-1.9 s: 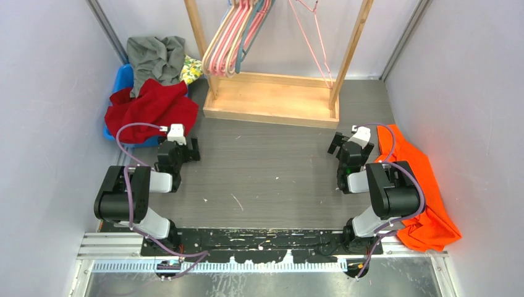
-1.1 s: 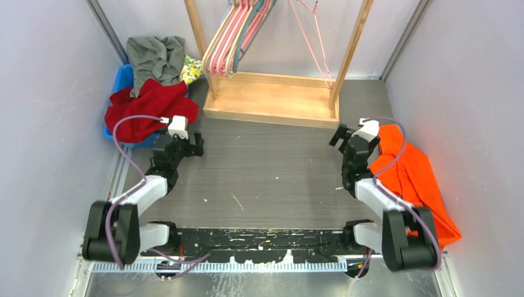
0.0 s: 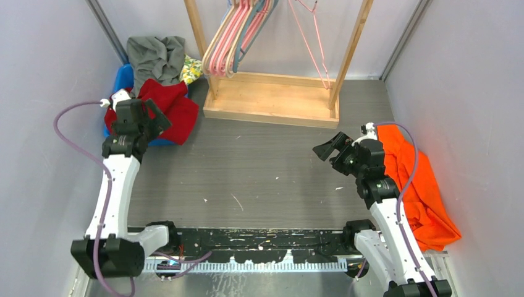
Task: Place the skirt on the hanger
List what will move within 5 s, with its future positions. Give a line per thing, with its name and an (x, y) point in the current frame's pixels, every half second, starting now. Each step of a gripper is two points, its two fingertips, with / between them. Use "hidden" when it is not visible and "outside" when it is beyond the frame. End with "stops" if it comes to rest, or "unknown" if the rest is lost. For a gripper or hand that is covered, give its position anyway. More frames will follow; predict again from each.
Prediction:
red skirt: (153, 112) (153, 112) (153, 112) (171, 118) (212, 156) (245, 186) (256, 186) (258, 183) (257, 182) (254, 180) (255, 177)
robot's left gripper: (145, 137)/(166, 122) (141, 141)/(162, 131) (148, 130)/(149, 129) (156, 112)/(156, 112) (198, 123)/(198, 123) (266, 165)/(267, 165) (293, 153)/(301, 154) (251, 169)/(268, 173) (227, 207)/(243, 210) (225, 206)/(240, 209) (229, 214)/(245, 218)
robot's right gripper: (315, 148)/(330, 158) (309, 149)/(323, 159) (307, 149)/(319, 158) (305, 149)/(318, 158) (309, 144)/(322, 152) (312, 151)/(326, 159) (318, 159)/(330, 165) (296, 180)/(311, 183) (296, 197)/(316, 200) (303, 187)/(304, 187) (308, 166)/(309, 166)

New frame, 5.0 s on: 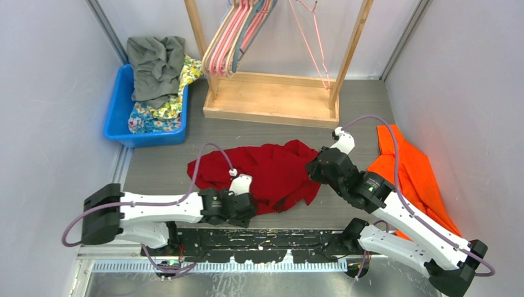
red skirt: (255, 176) (256, 174) (258, 172) (269, 162) (267, 138) (262, 146) (265, 167) stops
robot's left gripper: (230, 214)/(247, 218) (244, 202)/(262, 207) (257, 200)/(258, 201) (224, 158)/(224, 158) (216, 113)/(217, 112) (218, 171)/(218, 171) (233, 211)/(240, 212) (234, 211)/(243, 214) (238, 175)/(263, 188) (236, 182)/(258, 196) (235, 182)/(257, 195)
robot's right gripper: (308, 166)/(309, 166) (310, 168)/(311, 169) (311, 171)/(312, 172) (314, 150)/(315, 151) (306, 92)/(306, 93) (304, 156)/(305, 156) (308, 185)/(312, 187) (309, 173)/(320, 177) (307, 178)/(318, 182) (310, 137)/(321, 141) (284, 77)/(295, 81)

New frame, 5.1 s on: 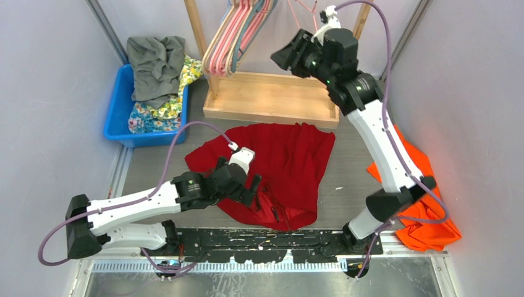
blue-grey hanger: (251, 31) (251, 31) (248, 31) (245, 30) (242, 30) (251, 32) (261, 35) (272, 47) (288, 114) (304, 182) (310, 217)
robot's left gripper: (232, 180)/(255, 192) (223, 180)/(247, 191) (220, 181)/(244, 192) (218, 182)/(241, 192) (216, 181)/(240, 192) (215, 182)/(238, 192) (214, 182)/(238, 192) (213, 182)/(237, 192) (223, 188)/(245, 199) (236, 196)/(252, 205) (248, 192)/(248, 192)
robot's right gripper: (272, 57)/(282, 61) (246, 34)/(254, 39) (236, 20)/(243, 24) (236, 23)/(240, 26) (235, 19)/(239, 22) (238, 25)/(238, 26) (250, 16)/(251, 17) (264, 52)/(264, 53) (287, 150)/(287, 151) (310, 207)/(310, 207) (312, 227)/(312, 227)

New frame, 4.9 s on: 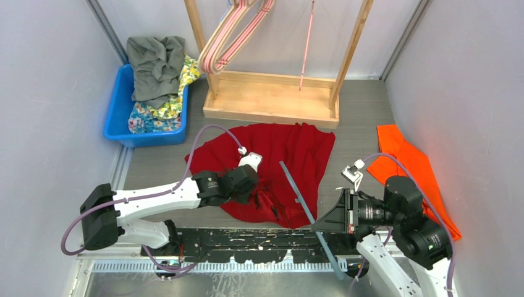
blue-grey hanger: (310, 217) (304, 217) (300, 211) (298, 210) (280, 207) (261, 203) (253, 201) (254, 198) (255, 192) (255, 184) (255, 181)
robot's left gripper: (248, 193)/(248, 193) (247, 176)/(248, 177) (249, 172)/(250, 172) (255, 168)/(255, 169) (252, 161)/(252, 161) (245, 162)/(245, 162) (240, 167)/(241, 167) (249, 164)/(249, 164) (256, 174)/(256, 174) (252, 176)/(261, 178) (233, 160)/(242, 161)
robot's right gripper: (312, 225)/(312, 225) (307, 222)/(307, 222) (302, 214)/(302, 214) (301, 212)/(301, 213) (287, 205)/(287, 206) (258, 215)/(258, 215) (262, 209)/(262, 209) (261, 209)/(261, 209) (257, 199)/(258, 199) (262, 195)/(262, 195) (258, 193)/(258, 193)

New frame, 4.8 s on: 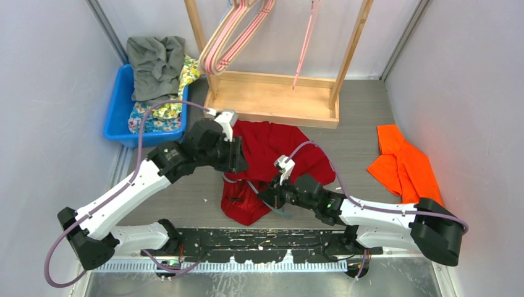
blue-grey hanger: (255, 181) (255, 181) (255, 181) (255, 180) (255, 179) (255, 178) (257, 180) (258, 181) (259, 179) (263, 174) (263, 172)
robot's left gripper: (238, 164)/(248, 166) (235, 169)/(243, 169) (230, 172)/(248, 171) (231, 174)/(251, 169) (240, 170)/(250, 167) (242, 167)/(249, 165) (244, 161)/(251, 158) (242, 163)/(249, 161) (244, 158)/(251, 156) (247, 152)/(253, 149) (246, 151)/(253, 147)
robot's right gripper: (258, 193)/(258, 193) (258, 193)/(258, 192) (258, 191)/(259, 190) (259, 191)/(259, 190) (258, 191)/(258, 191) (257, 189)/(257, 189) (256, 182)/(263, 176) (291, 177)/(301, 174) (285, 199)/(292, 198) (277, 197)/(284, 196) (273, 188)/(280, 187)

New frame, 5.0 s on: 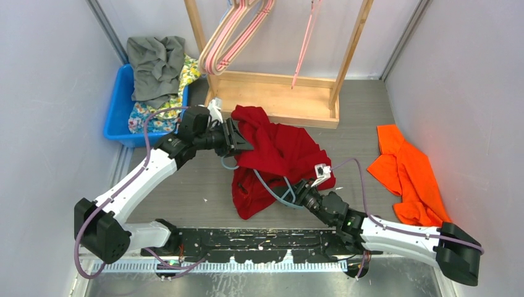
red skirt: (274, 159) (275, 159) (274, 163) (274, 172) (273, 174) (273, 174) (273, 174) (276, 174) (280, 174) (279, 173) (275, 169)
blue-grey hanger: (263, 171) (263, 171) (260, 184) (258, 208) (258, 214) (258, 214) (258, 214) (257, 214) (256, 213) (254, 209) (252, 202)
robot's left gripper: (246, 151)/(253, 147) (247, 150)/(253, 146) (242, 148)/(249, 146) (237, 128)/(237, 128) (237, 187)/(237, 187) (243, 193)/(247, 193) (241, 191)/(253, 190) (239, 187)/(253, 188) (251, 185)/(252, 185) (245, 175)/(246, 175) (243, 162)/(243, 162)
robot's right gripper: (273, 187)/(280, 186) (269, 188)/(276, 188) (280, 181)/(281, 181) (291, 198)/(291, 198) (287, 207)/(296, 204) (283, 208)/(296, 204) (282, 210)/(294, 205) (283, 213)/(295, 208) (285, 216)/(295, 211) (281, 221)/(293, 215) (282, 213)/(297, 207)

